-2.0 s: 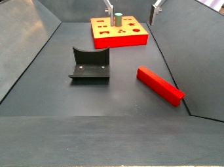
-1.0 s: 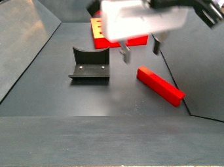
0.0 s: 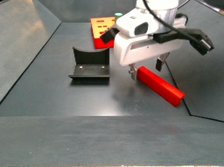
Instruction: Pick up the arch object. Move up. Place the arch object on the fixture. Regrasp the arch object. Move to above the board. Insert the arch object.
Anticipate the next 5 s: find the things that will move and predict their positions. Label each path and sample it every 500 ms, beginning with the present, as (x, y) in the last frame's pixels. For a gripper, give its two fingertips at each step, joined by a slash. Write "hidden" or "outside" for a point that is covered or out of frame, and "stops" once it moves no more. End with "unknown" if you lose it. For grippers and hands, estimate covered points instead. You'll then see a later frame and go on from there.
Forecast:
red arch-profile bar: (160, 86) (160, 87) (161, 87) (162, 87) (165, 82) (168, 73) (173, 60) (182, 40) (165, 23) (145, 14) (132, 15)
gripper: (135, 78)/(156, 70) (139, 82)/(152, 77) (144, 83)/(153, 79) (143, 82)/(153, 79) (145, 74)/(154, 71) (145, 67)/(155, 64) (148, 54)/(159, 50) (153, 37)/(164, 34) (144, 20)/(157, 19) (131, 10)/(145, 10) (119, 5)/(133, 5)

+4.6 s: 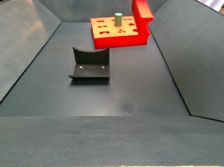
red arch-profile bar: (141, 12) (129, 15) (117, 18) (106, 21) (98, 23) (93, 26) (93, 40) (92, 50) stops
gripper: (129, 9)/(143, 9) (117, 4)/(131, 4) (107, 10)/(120, 11) (98, 11)/(110, 11) (91, 9)/(103, 9) (86, 12)/(98, 12) (87, 31)/(99, 31) (87, 36)/(98, 36) (81, 38)/(105, 38) (77, 20)/(104, 21) (74, 2)/(102, 2)

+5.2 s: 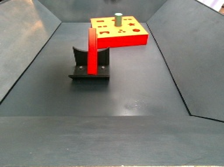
red arch-profile bar: (92, 51) (92, 51) (92, 51) (92, 51) (92, 51) (92, 51) (92, 51) (92, 51) (92, 50) (89, 45) (87, 36)
gripper: outside outside outside outside outside outside outside (75, 13)/(104, 11) (77, 33)/(103, 31) (85, 44)/(96, 43) (80, 28)/(92, 27)

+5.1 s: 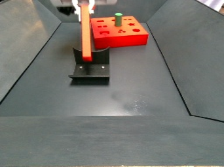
red arch-profile bar: (86, 32) (83, 14) (79, 3) (89, 0) hidden hidden (119, 0) (117, 1) (115, 4) (112, 8) (107, 14)
gripper: (79, 24)/(92, 23) (74, 0)/outside outside outside outside outside outside outside outside outside (105, 1)/(107, 3)

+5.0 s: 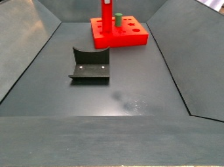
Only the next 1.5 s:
red arch-profile bar: (107, 14) (105, 16) (103, 19) (101, 20)
gripper: (105, 1)/(107, 3) (104, 2)/(104, 4) (102, 6)/(102, 8) (100, 15)/(100, 18)

